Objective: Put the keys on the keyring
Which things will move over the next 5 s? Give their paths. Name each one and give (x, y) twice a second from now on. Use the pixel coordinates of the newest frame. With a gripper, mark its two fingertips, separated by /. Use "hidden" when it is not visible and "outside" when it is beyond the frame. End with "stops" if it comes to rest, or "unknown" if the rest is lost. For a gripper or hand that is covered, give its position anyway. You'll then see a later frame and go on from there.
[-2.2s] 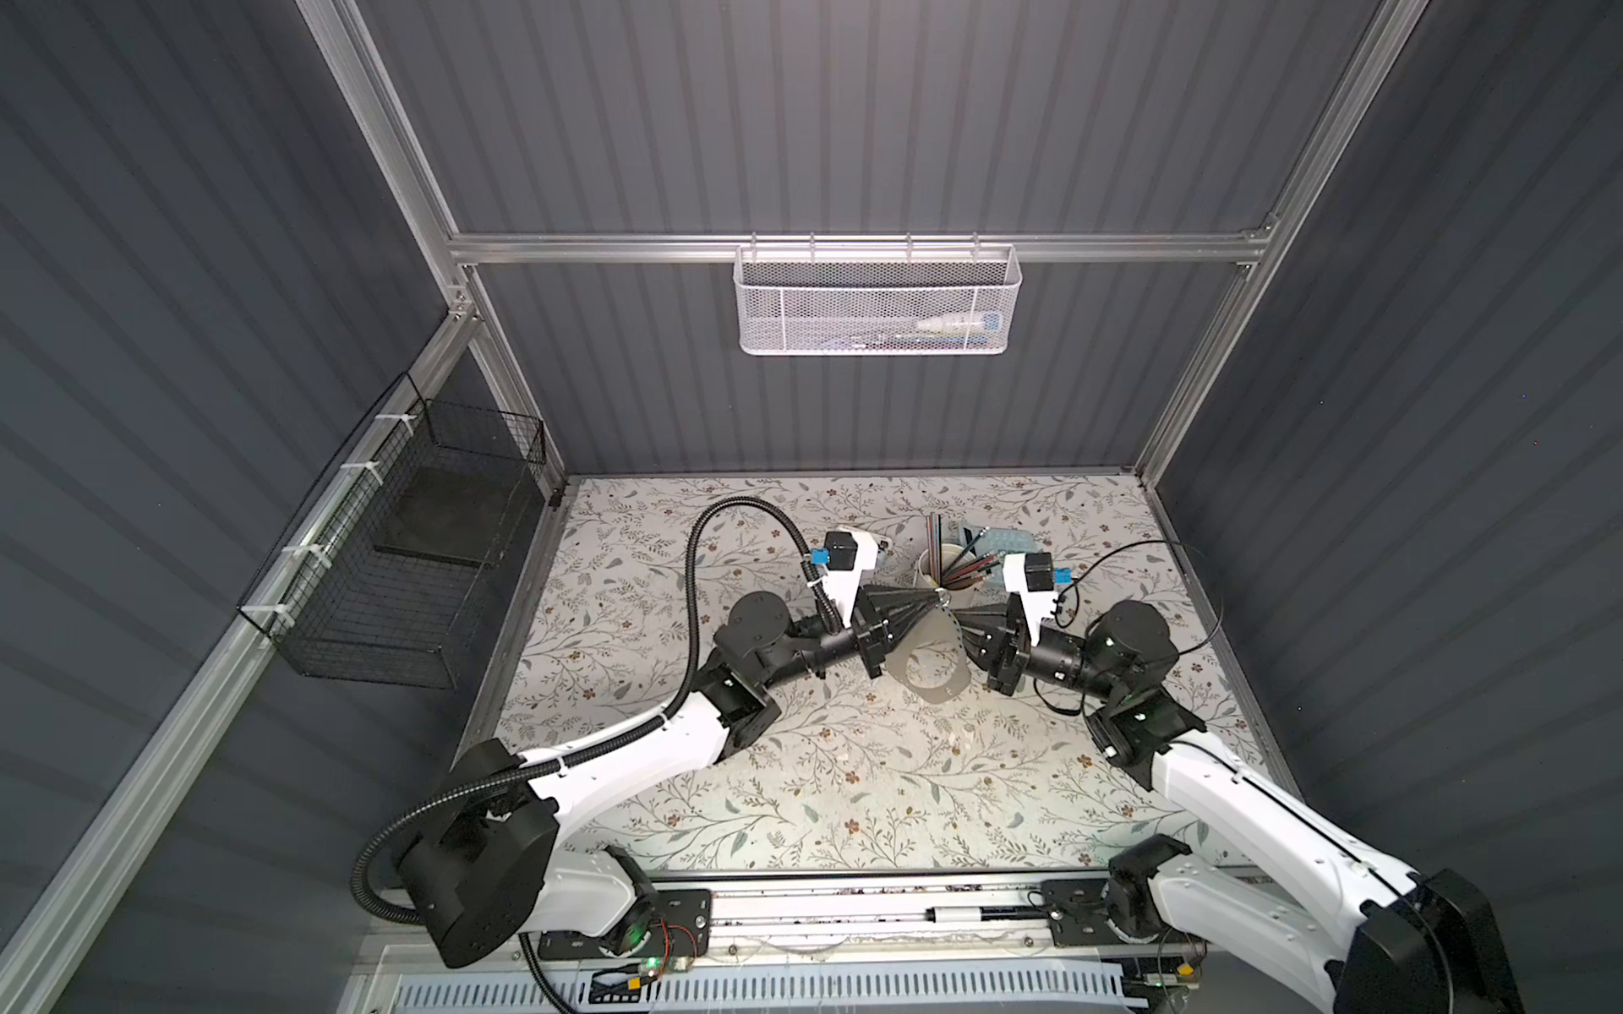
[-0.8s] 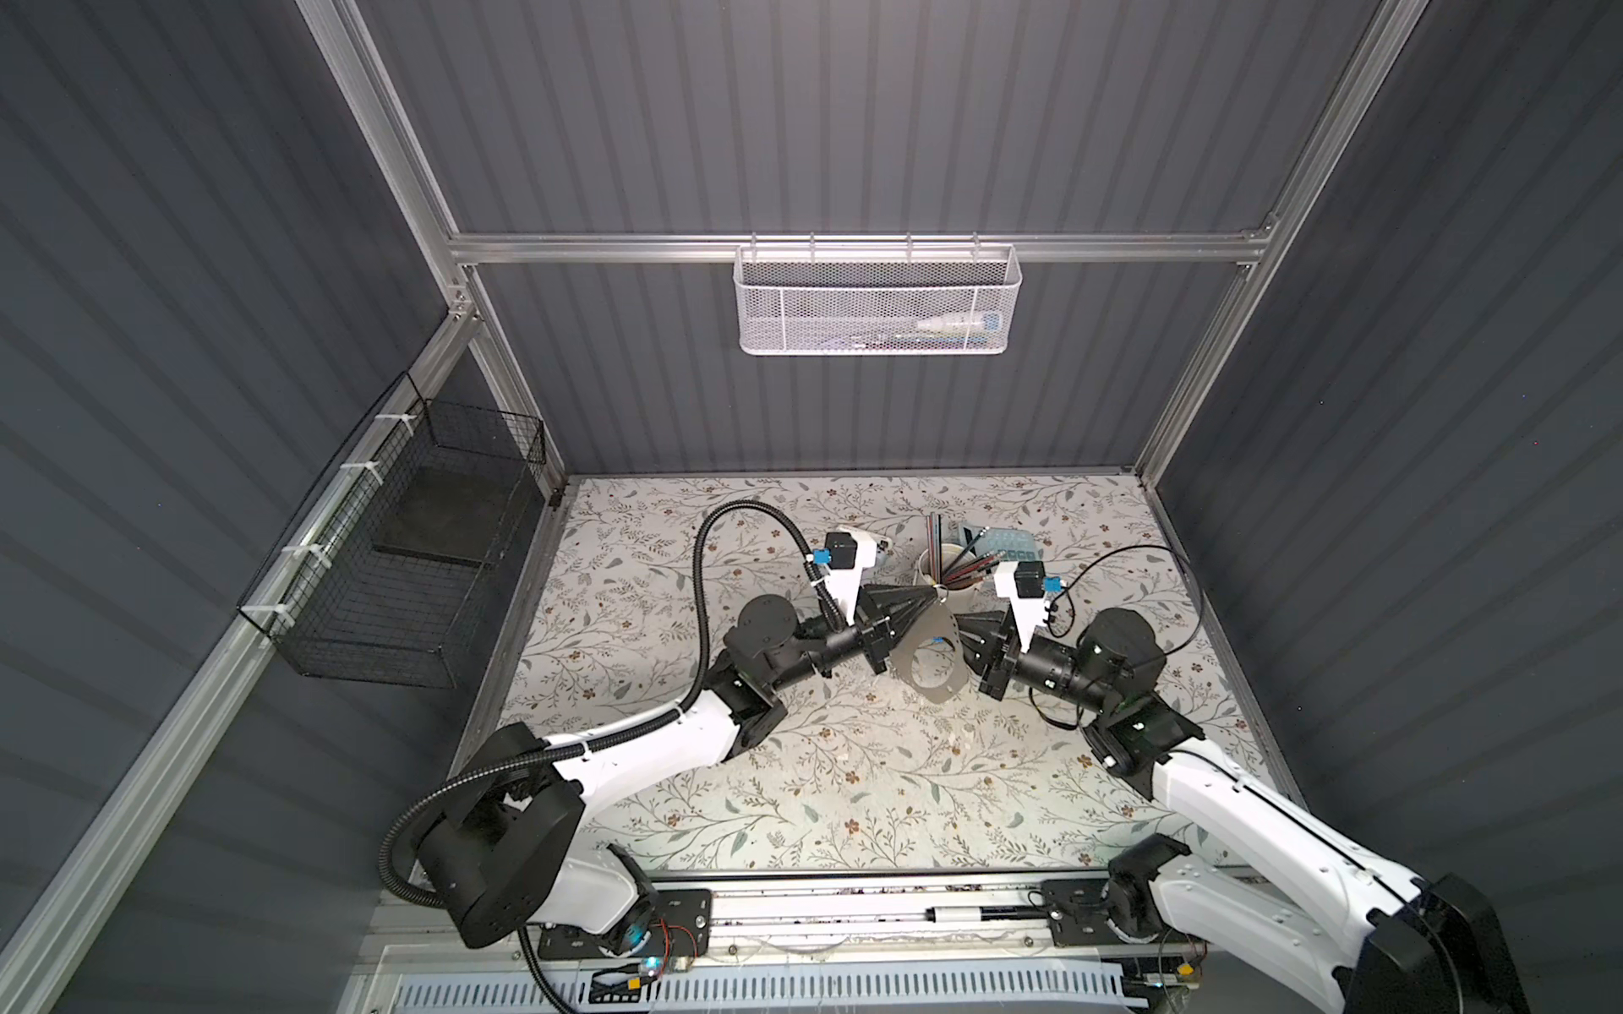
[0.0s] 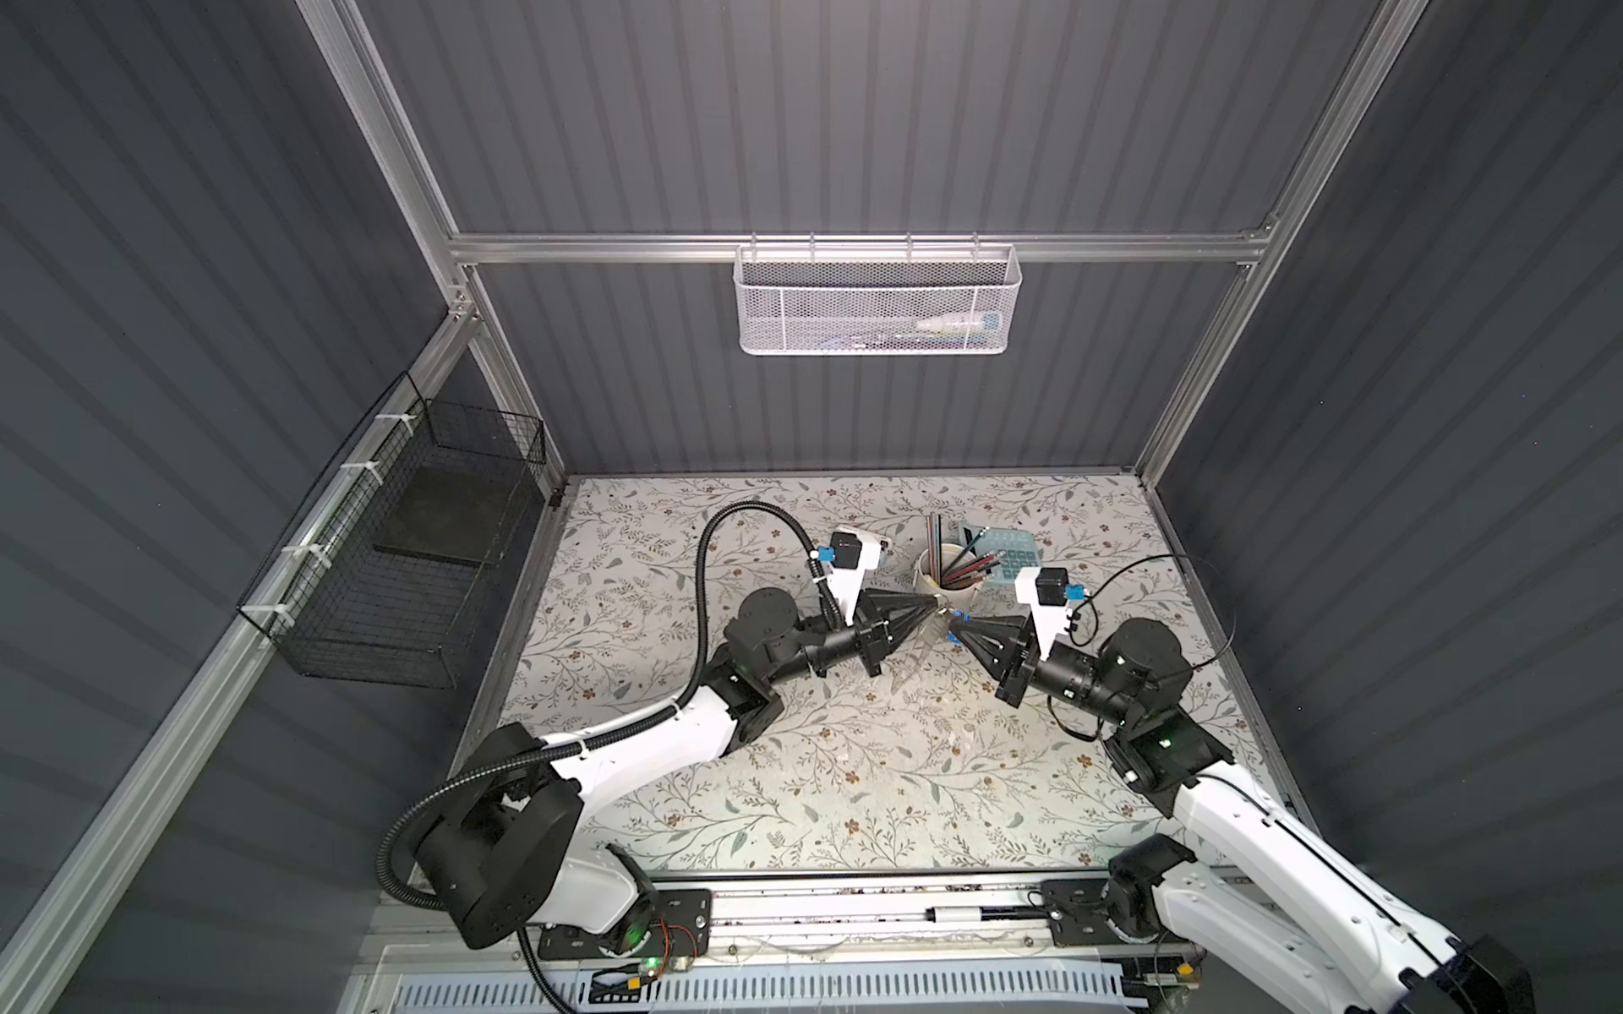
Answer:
flat metal keyring plate: (931, 649) (933, 652) (935, 655) (937, 657) (938, 658) (940, 659) (929, 659) (914, 671) (894, 684) (880, 696) (908, 730)
key with blue tag: (954, 626) (954, 625) (954, 624) (952, 624) (950, 626) (947, 628) (932, 663) (919, 711) hidden hidden hidden
robot's left gripper: (934, 600)/(934, 600) (936, 600)/(936, 600) (937, 602)/(937, 602) (937, 601)/(937, 601) (938, 604)/(939, 604) (938, 606)/(938, 607) (930, 603)/(931, 604) (917, 623)/(918, 623) (892, 658)/(892, 658) (914, 691)/(914, 692) (946, 736)/(947, 737)
robot's right gripper: (952, 625)/(953, 623) (948, 628)/(951, 624) (946, 638)/(948, 635) (954, 630)/(955, 627) (959, 623)/(961, 620) (961, 628)/(968, 619) (976, 621)/(1009, 604) (984, 603)/(1026, 603) stops

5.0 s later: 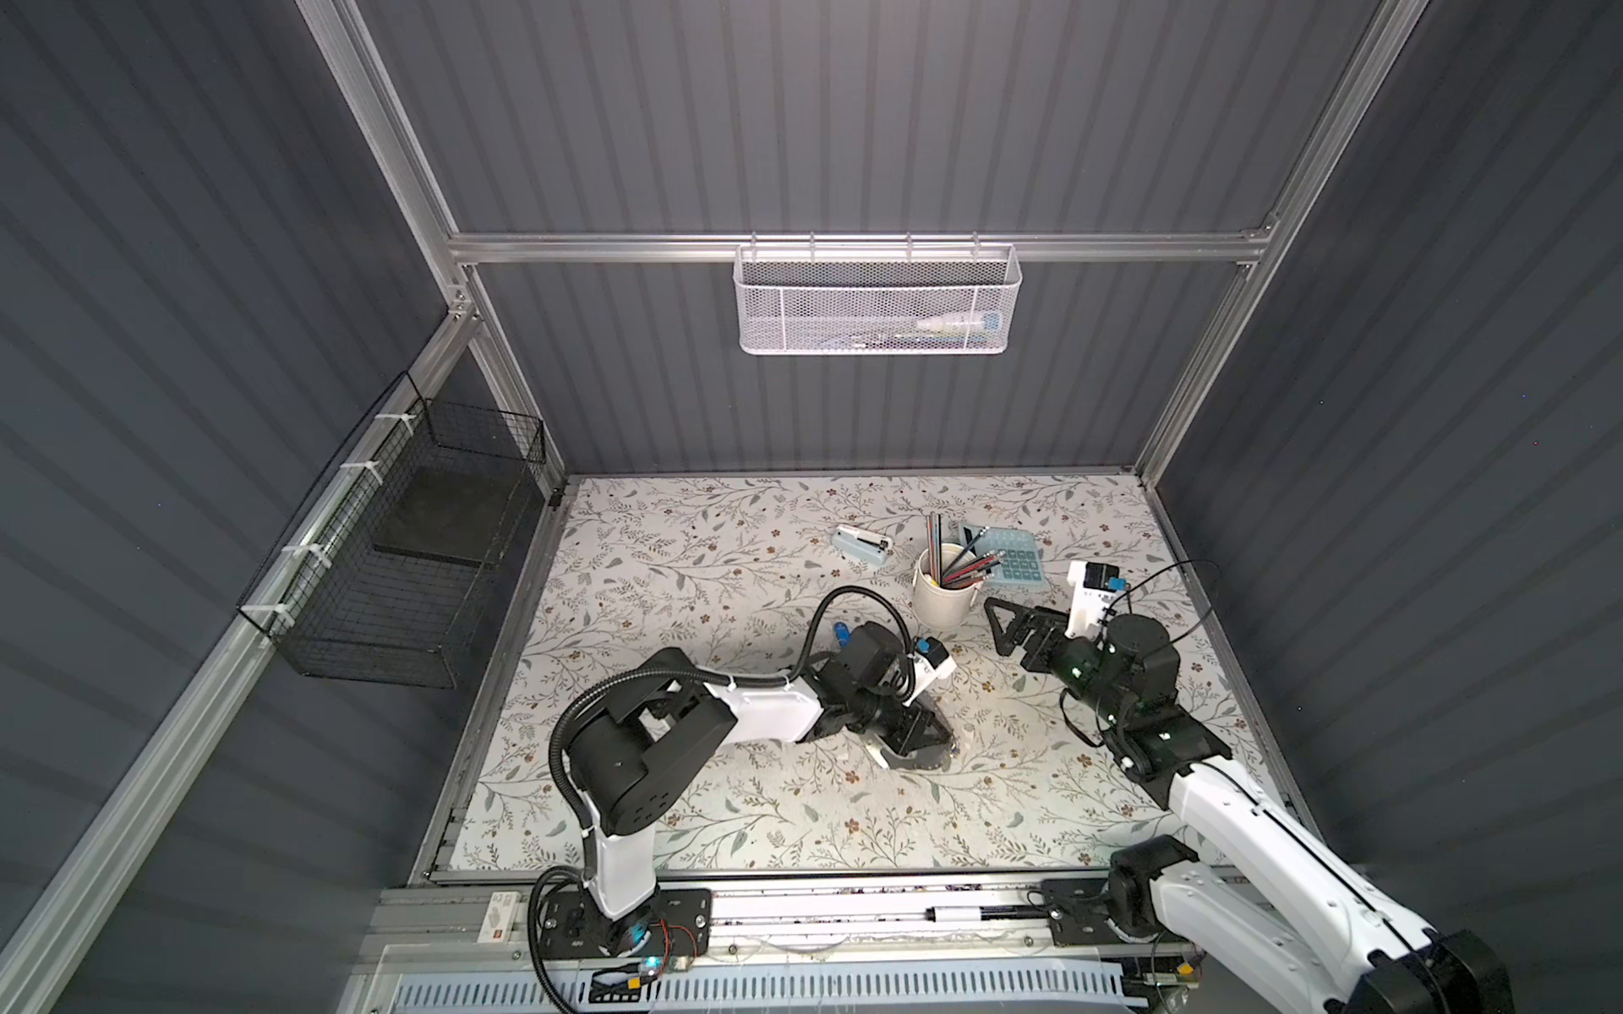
flat metal keyring plate: (908, 730) (903, 725) (903, 725) (903, 725) (903, 725) (898, 702) (896, 668) (907, 647) (923, 639) stops
key with blue tag: hidden hidden hidden hidden hidden (936, 740) (915, 710) (902, 697) (914, 692) (926, 701) (938, 717)
robot's left gripper: (946, 736)/(947, 737) (934, 703)/(953, 720) (868, 663)/(888, 667) (874, 668)/(887, 671) (877, 672)/(878, 672) (882, 649)/(882, 649) (893, 623)/(894, 624) (908, 605)/(908, 605) (921, 592)/(921, 593) (926, 595)/(926, 595) (931, 601)/(931, 602)
robot's right gripper: (989, 602)/(1034, 610) (988, 610)/(1033, 618) (978, 623)/(1022, 631) (979, 629)/(1020, 636) (980, 634)/(1022, 641) (985, 624)/(1029, 629) (991, 604)/(1031, 604) (979, 601)/(1009, 595) (973, 600)/(985, 590) (968, 592)/(971, 585) (957, 592)/(958, 587)

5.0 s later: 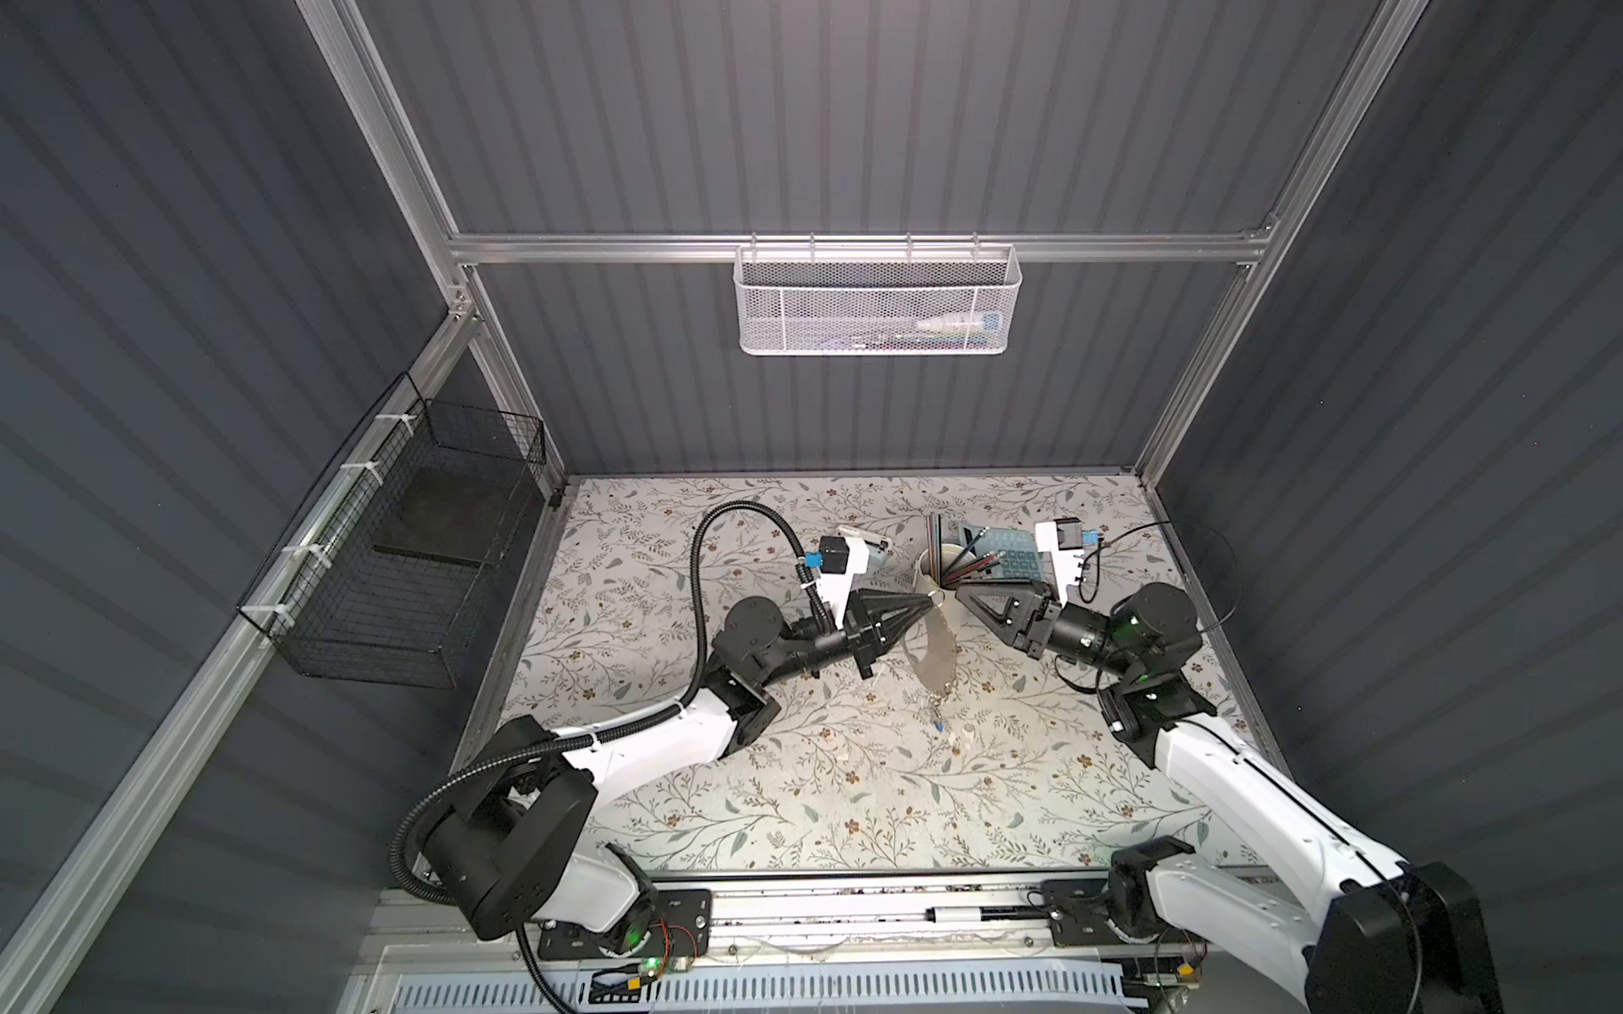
flat metal keyring plate: (931, 646) (928, 646) (928, 648) (929, 653) (931, 662) (933, 671) (929, 678) (926, 686) (924, 691) (931, 680) (942, 661)
key with blue tag: (938, 717) (916, 697) (919, 703) (922, 712) (927, 725) (929, 736) (924, 742) (918, 748) (913, 749) (916, 733) hidden
robot's left gripper: (931, 601)/(931, 602) (932, 604)/(932, 604) (932, 604)/(932, 604) (931, 606)/(932, 606) (900, 602)/(913, 622) (918, 604)/(926, 630) (923, 615)/(926, 631) (930, 630)/(932, 642) (933, 640)/(933, 641) (937, 626)/(937, 627) (944, 594)/(944, 595)
robot's right gripper: (957, 592)/(958, 587) (946, 598)/(946, 593) (941, 602)/(941, 600) (943, 607)/(943, 606) (950, 612)/(951, 612) (945, 627)/(946, 626) (940, 641)/(941, 640) (939, 642)/(940, 641) (939, 643)/(940, 642) (949, 637)/(957, 619) (945, 664)/(961, 640)

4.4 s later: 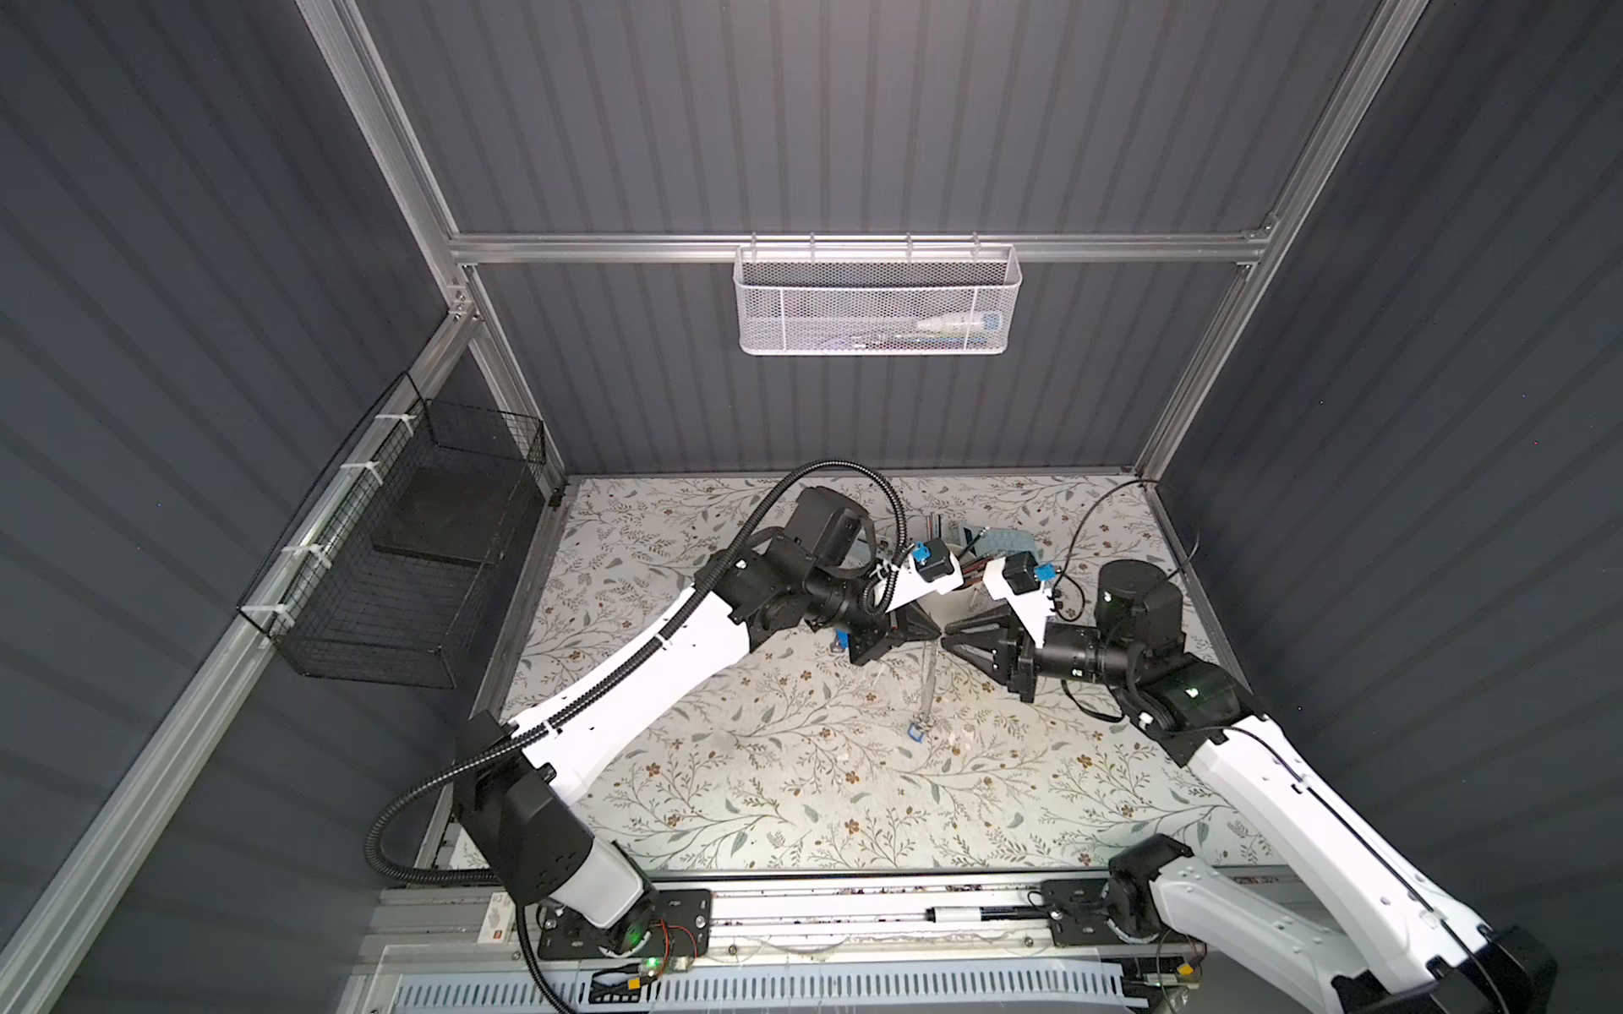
flat metal keyring plate: (928, 684) (940, 665) (952, 645) (960, 628) (956, 626) (943, 624) (945, 629) (951, 634) (943, 644) (945, 643) (956, 636)
key with blue tag: (916, 733) hidden hidden hidden (964, 684) (903, 687) (923, 691) (956, 697) (928, 693) (935, 696) (960, 681)
robot's left gripper: (936, 632)/(936, 633) (941, 600)/(942, 601) (959, 587)/(960, 588) (960, 574)/(960, 574) (960, 572)/(961, 572) (958, 571)/(958, 572) (963, 578)/(963, 578) (966, 579)/(967, 580) (957, 578)/(957, 579) (952, 581)/(953, 582) (955, 592)/(955, 593)

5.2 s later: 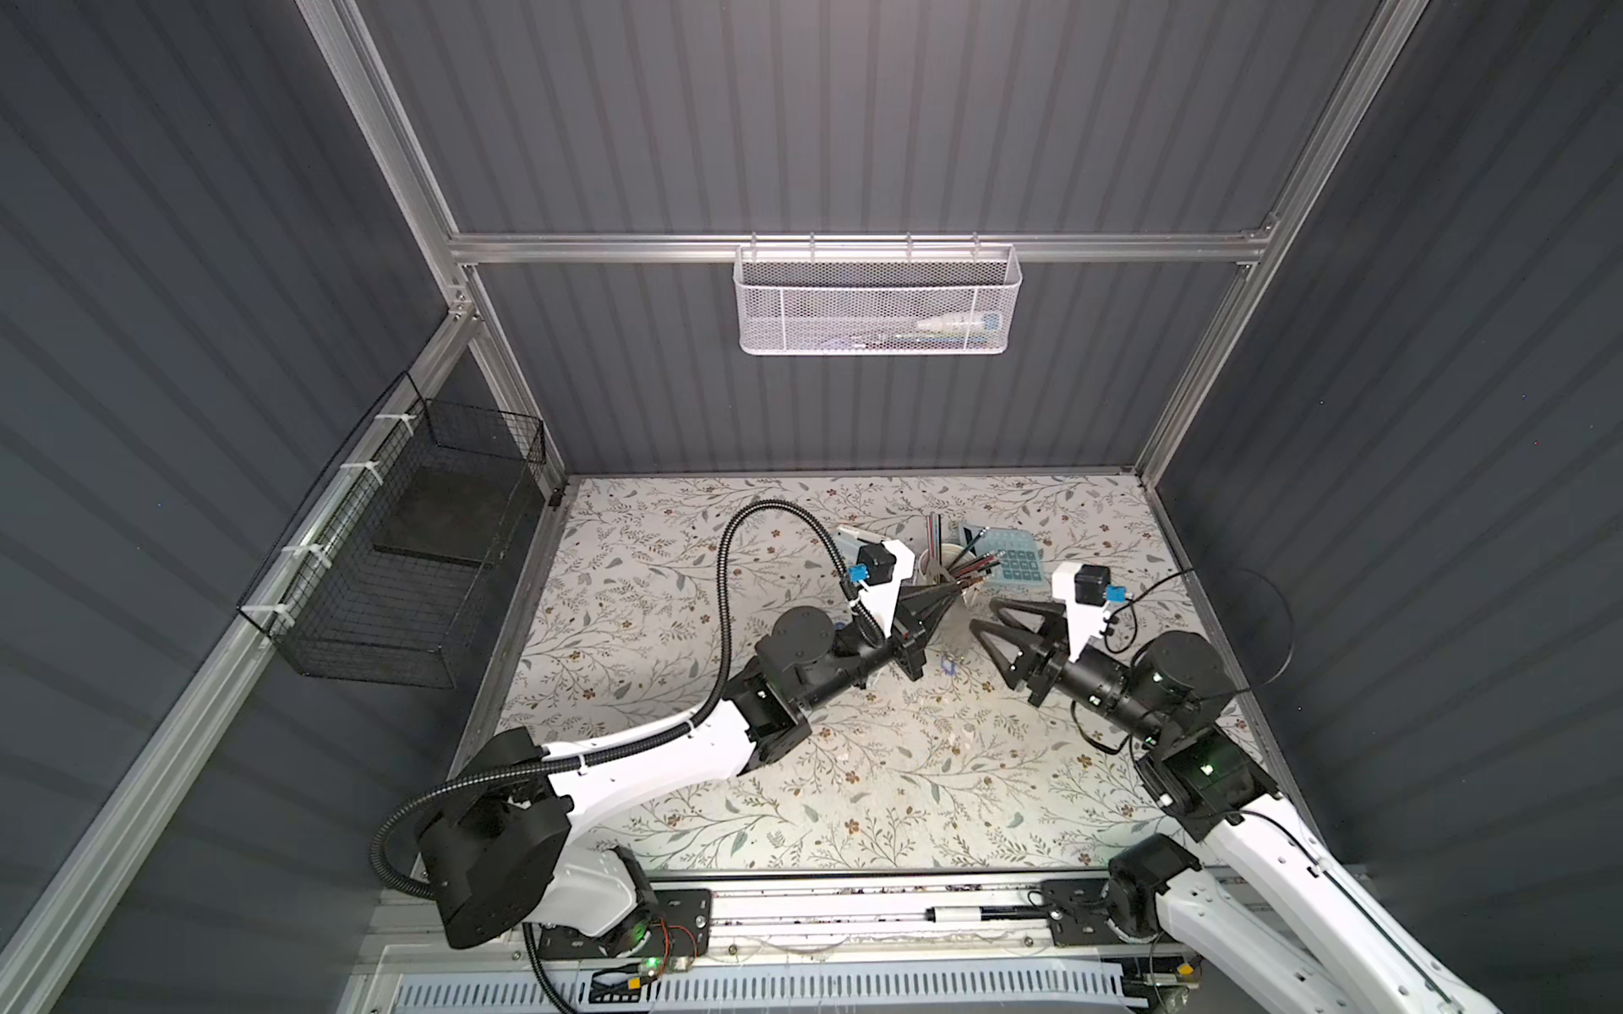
flat metal keyring plate: (959, 631) (961, 638) (963, 645) (968, 642) (973, 637) (957, 650) (927, 670) (927, 685) (931, 689) (918, 686) (921, 677)
key with blue tag: (948, 667) (950, 698) (951, 729) (957, 719) (965, 699) (960, 713) (910, 730) (925, 741) (942, 744) (904, 744) (910, 728)
robot's left gripper: (959, 588)/(960, 589) (970, 583)/(971, 584) (973, 585)/(974, 585) (975, 586)/(975, 587) (973, 586)/(973, 587) (897, 571)/(916, 589) (904, 585)/(916, 621) (915, 610)/(919, 636) (928, 627)/(930, 638) stops
robot's right gripper: (973, 622)/(991, 602) (1001, 579)/(1011, 566) (991, 585)/(993, 569) (980, 587)/(980, 580) (978, 585)/(978, 584) (968, 588)/(969, 587) (939, 625)/(940, 623) stops

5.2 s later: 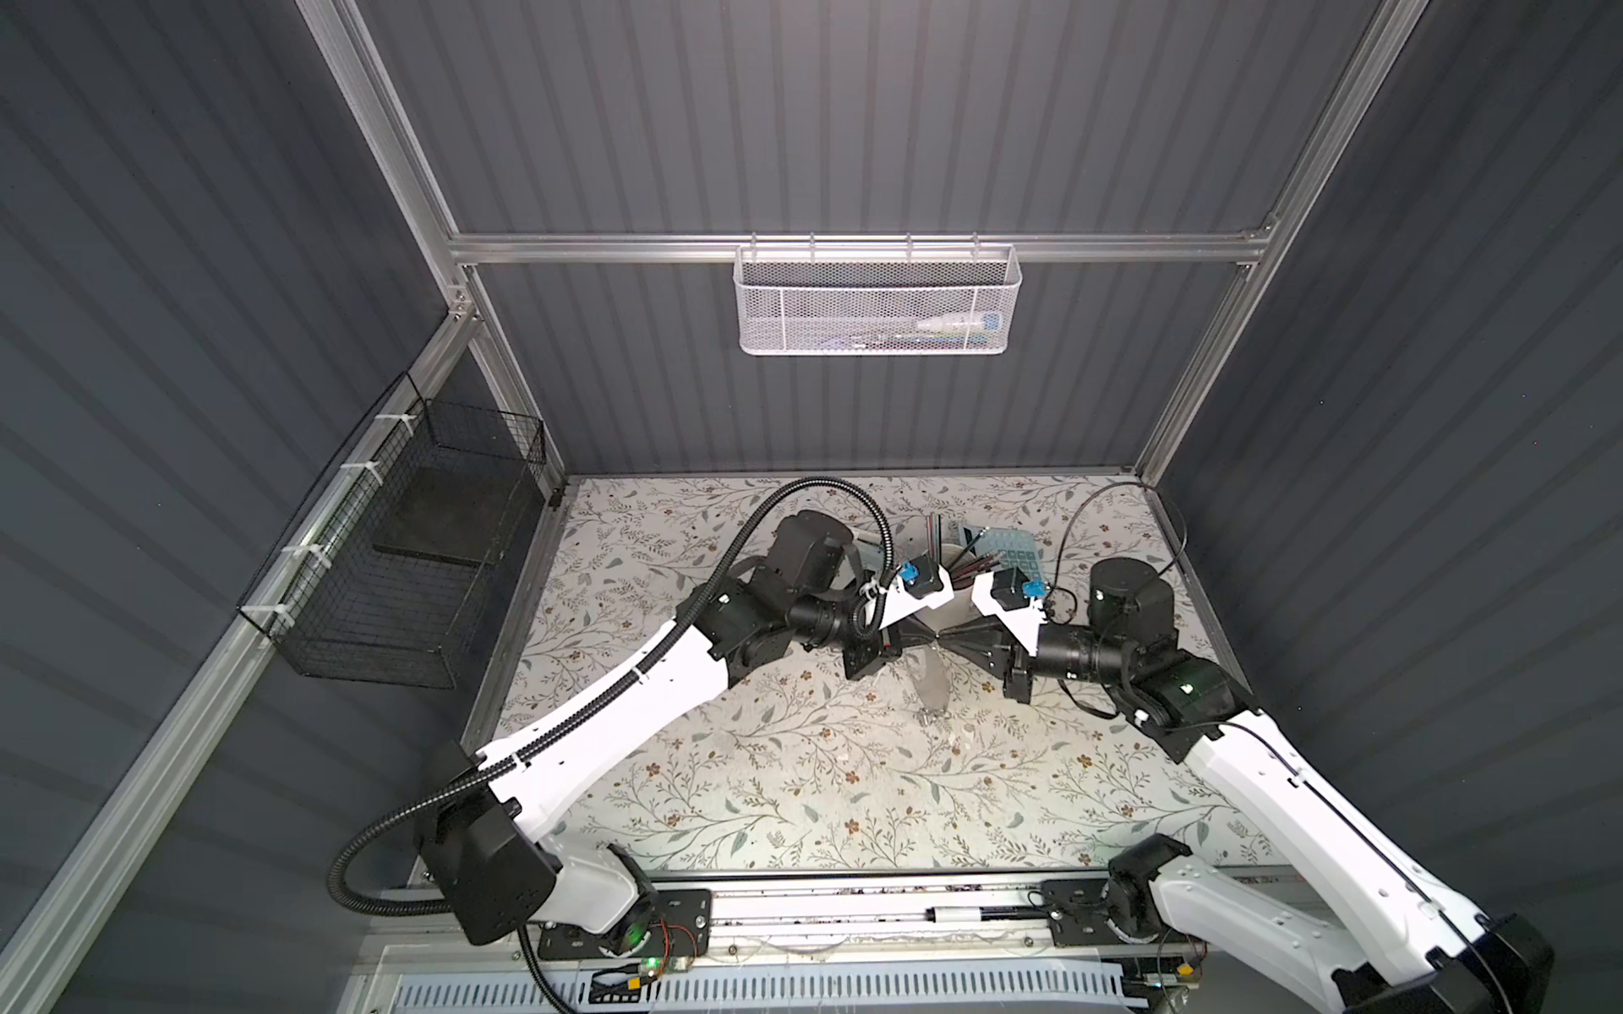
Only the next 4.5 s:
robot's left gripper: (930, 635)/(930, 636) (932, 625)/(932, 626) (938, 609)/(939, 610) (955, 609)/(955, 610) (955, 608)/(955, 609) (951, 609)/(953, 614) (934, 603)/(944, 635) (941, 612)/(945, 639) (944, 619)/(946, 633) (948, 626)/(949, 628)
robot's right gripper: (939, 641)/(940, 635) (968, 626)/(977, 607) (968, 622)/(977, 598) (966, 613)/(970, 599) (967, 608)/(968, 604) (965, 610)/(965, 609) (963, 616)/(963, 615) (960, 623)/(961, 622) stops

